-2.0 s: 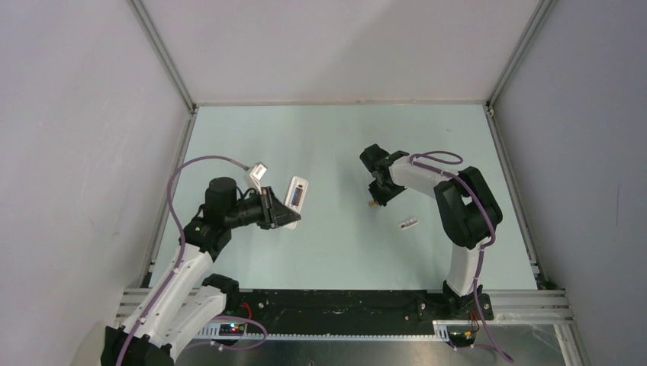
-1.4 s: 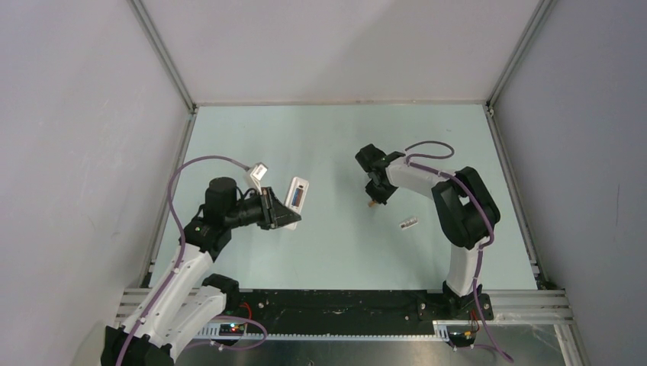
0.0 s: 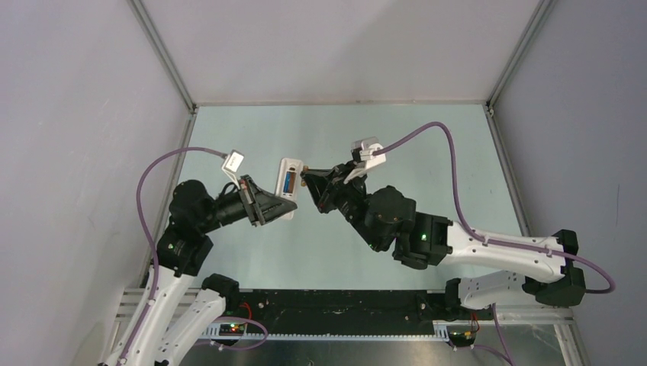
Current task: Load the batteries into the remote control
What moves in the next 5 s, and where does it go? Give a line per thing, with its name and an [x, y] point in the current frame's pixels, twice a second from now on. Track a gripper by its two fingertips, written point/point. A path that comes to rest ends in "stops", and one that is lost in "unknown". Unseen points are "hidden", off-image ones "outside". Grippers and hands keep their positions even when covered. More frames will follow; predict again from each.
white remote control: [288, 188] [284, 186] [284, 186] [283, 187] [283, 188] [284, 188] [284, 188] [284, 188] [285, 190] [288, 194] [292, 200]
orange battery: [304, 176] [293, 178] [289, 179] [287, 180] [286, 181] [288, 181] [287, 181] [288, 181] [289, 183] [292, 187] [297, 193]
robot's left gripper: [294, 202]/[296, 203] [292, 199]/[293, 199] [292, 200]/[294, 200] [292, 201]/[293, 201] [292, 201]/[293, 201] [293, 201]/[295, 200] [293, 201]/[294, 200] [293, 202]/[295, 200] [294, 203]/[295, 202] [296, 208]/[297, 208] [300, 214]/[301, 214]
robot's right gripper: [305, 171]/[306, 170] [294, 175]/[295, 175] [290, 172]/[291, 172] [286, 172]/[288, 172] [287, 171]/[289, 171] [287, 175]/[289, 175] [284, 175]/[290, 174] [284, 178]/[298, 176] [283, 175]/[314, 173] [293, 170]/[313, 173] [305, 174]/[317, 172]

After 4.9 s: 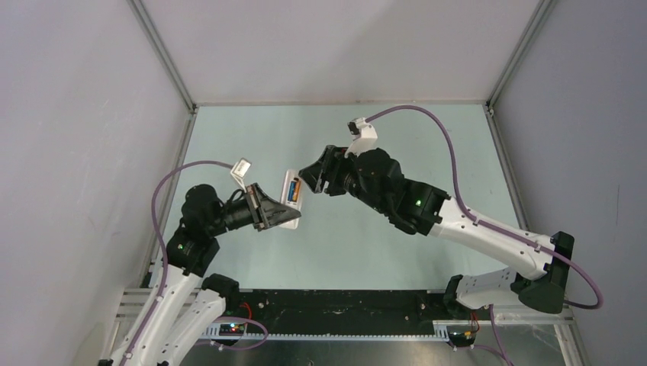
white remote control: [291, 199] [296, 206] [299, 212] [299, 212] [300, 215] [299, 213] [298, 210] [298, 208] [298, 208] [299, 210] [308, 219]
orange battery: [296, 191] [301, 201] [304, 207] [304, 207] [305, 210] [305, 207] [303, 204] [303, 202] [303, 203] [304, 205] [313, 215]
blue battery: [291, 190] [297, 199] [300, 205] [300, 205] [301, 208] [301, 205] [299, 202] [299, 201] [299, 201] [300, 203] [309, 213]
robot's left gripper: [299, 212]/[300, 212] [304, 224]/[306, 223] [304, 226]/[306, 225] [304, 227]/[306, 225] [304, 229]/[306, 227] [304, 226]/[305, 224] [303, 223]/[305, 221] [303, 222]/[305, 220] [303, 222]/[305, 221] [303, 223]/[304, 222] [308, 234]/[310, 235]
robot's right gripper: [301, 172]/[317, 170] [305, 190]/[317, 183] [306, 194]/[309, 192] [306, 195]/[307, 194] [305, 197]/[305, 197] [299, 203]/[299, 203] [301, 200]/[305, 199] [304, 189]/[308, 187] [301, 194]/[302, 194] [297, 197]/[303, 195] [324, 196]/[345, 185]

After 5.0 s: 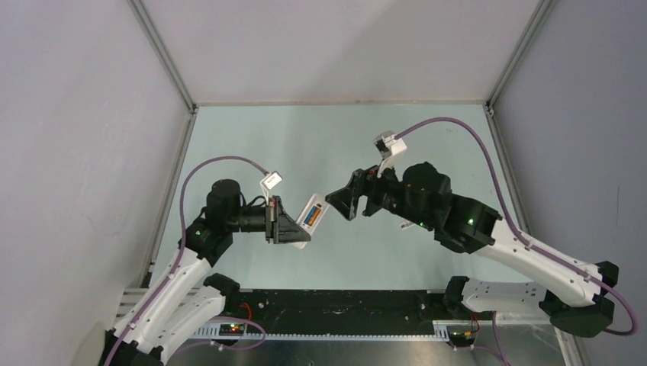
white remote control: [308, 220] [314, 229] [315, 233] [313, 234] [328, 206] [335, 189] [333, 182] [332, 181] [331, 186] [326, 186] [317, 191]
orange battery: [314, 216] [319, 227] [320, 231] [319, 233] [335, 205] [342, 189] [340, 182] [339, 182] [341, 187] [334, 186] [326, 191]
blue battery: [310, 214] [315, 225] [317, 228] [314, 230] [332, 201] [340, 185] [339, 178] [338, 178] [340, 183] [333, 182] [326, 187]
robot's left gripper: [309, 235]/[310, 236] [313, 244]/[313, 247] [314, 247]/[314, 250] [313, 249]/[313, 253] [311, 211]/[318, 225] [318, 186]/[321, 183] [319, 183]/[319, 181] [323, 186]/[323, 184] [326, 188]/[326, 187] [319, 189]/[320, 187] [310, 194]/[312, 193]
robot's right gripper: [327, 196]/[348, 185] [324, 225]/[335, 209] [321, 234]/[324, 225] [318, 231]/[319, 228] [332, 202]/[334, 200] [343, 184]/[345, 185] [342, 177]/[344, 179] [341, 177]/[342, 179] [341, 178]/[346, 185] [383, 187]/[397, 200] [412, 205]/[428, 220]

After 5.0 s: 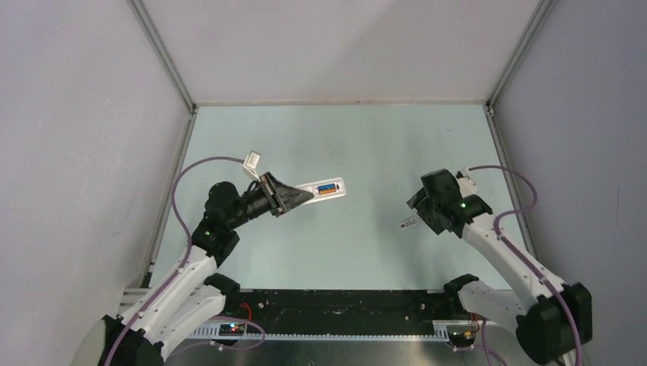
white remote control: [317, 191] [315, 197] [314, 200] [312, 203] [312, 206] [311, 212] stops
orange battery: [327, 191] [325, 197] [324, 201] [322, 205] [322, 208] [322, 213] stops
blue battery: [327, 187] [324, 193] [323, 197] [322, 201] [321, 203] [321, 209] stops
white battery cover with label: [408, 223] [408, 223] [408, 224] [406, 228] [400, 234] [400, 234] [399, 234] [399, 234] [392, 237] [377, 239] [370, 231]
robot's left gripper: [310, 194]/[312, 193] [308, 199]/[310, 197] [308, 203]/[310, 202] [307, 206]/[309, 205] [306, 208]/[308, 206] [306, 213]/[308, 212] stops
robot's right gripper: [412, 204]/[428, 220] [424, 211]/[426, 212] [417, 214]/[418, 215] [417, 225]/[417, 225] [408, 234]/[409, 235] [392, 225]/[412, 227] [389, 231]/[409, 228] [390, 239]/[409, 236] [392, 241]/[400, 239] [374, 246]/[381, 244] [369, 228]/[374, 225]

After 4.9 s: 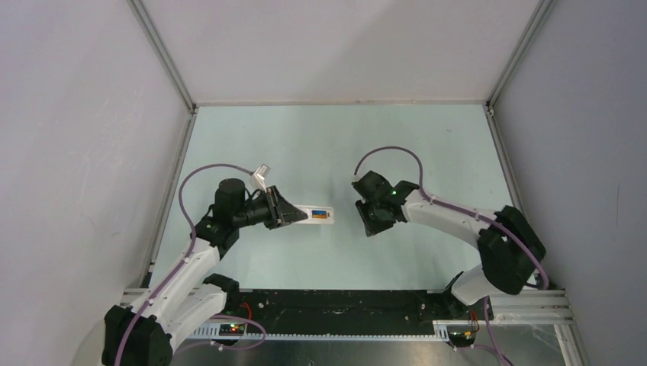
white remote control: [308, 214] [313, 223] [325, 241] [329, 246] [328, 245] [327, 244] stops
orange battery: [319, 216] [324, 226] [335, 246] [339, 252] [338, 250] [337, 249] hidden hidden hidden hidden hidden
white battery cover with label: [370, 231] hidden hidden hidden hidden hidden hidden hidden hidden [340, 250] [341, 246]
robot's left gripper: [304, 216]/[306, 214] [306, 224]/[309, 223] [317, 242]/[319, 242] [320, 242]/[322, 242] [320, 241]/[323, 241] stops
robot's right gripper: [369, 233]/[375, 231] [357, 231]/[361, 224] [351, 249]/[353, 242] [345, 252]/[346, 245] [344, 252]/[346, 245] [345, 249]/[347, 242] [343, 249]/[345, 242] [343, 249]/[345, 242] [342, 249]/[344, 241] [338, 251]/[344, 235] [331, 248]/[345, 218]

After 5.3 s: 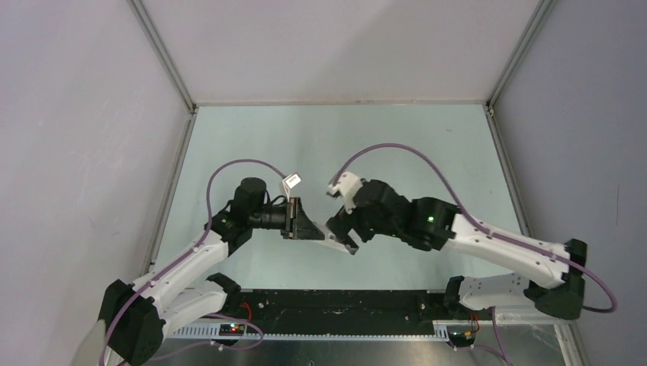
white remote control: [331, 238] [334, 224] [337, 218] [338, 214] [337, 214] [336, 212] [335, 210] [334, 216] [331, 225] [323, 226] [314, 223]
white battery cover with label: [343, 243] [344, 226] [347, 219] [347, 215] [345, 215] [344, 212] [342, 211] [341, 218] [338, 229] [332, 233] [325, 231]
robot's left gripper: [322, 236]/[324, 236] [326, 221]/[328, 221] [327, 218]/[329, 217] [328, 215]/[329, 214] [327, 215]/[328, 214] [326, 212]/[327, 210] [325, 210]/[326, 208] [323, 216]/[324, 217] [320, 223]/[320, 226] [311, 226]/[310, 232] [297, 221]/[297, 231]
robot's right gripper: [338, 236]/[357, 210] [358, 224]/[381, 224] [354, 212]/[370, 216] [358, 212]/[370, 215] [353, 214]/[361, 215] [351, 211]/[357, 210] [349, 209]/[357, 208] [353, 217]/[366, 212] [348, 222]/[363, 210] [349, 214]/[359, 200] [344, 225]/[348, 208]

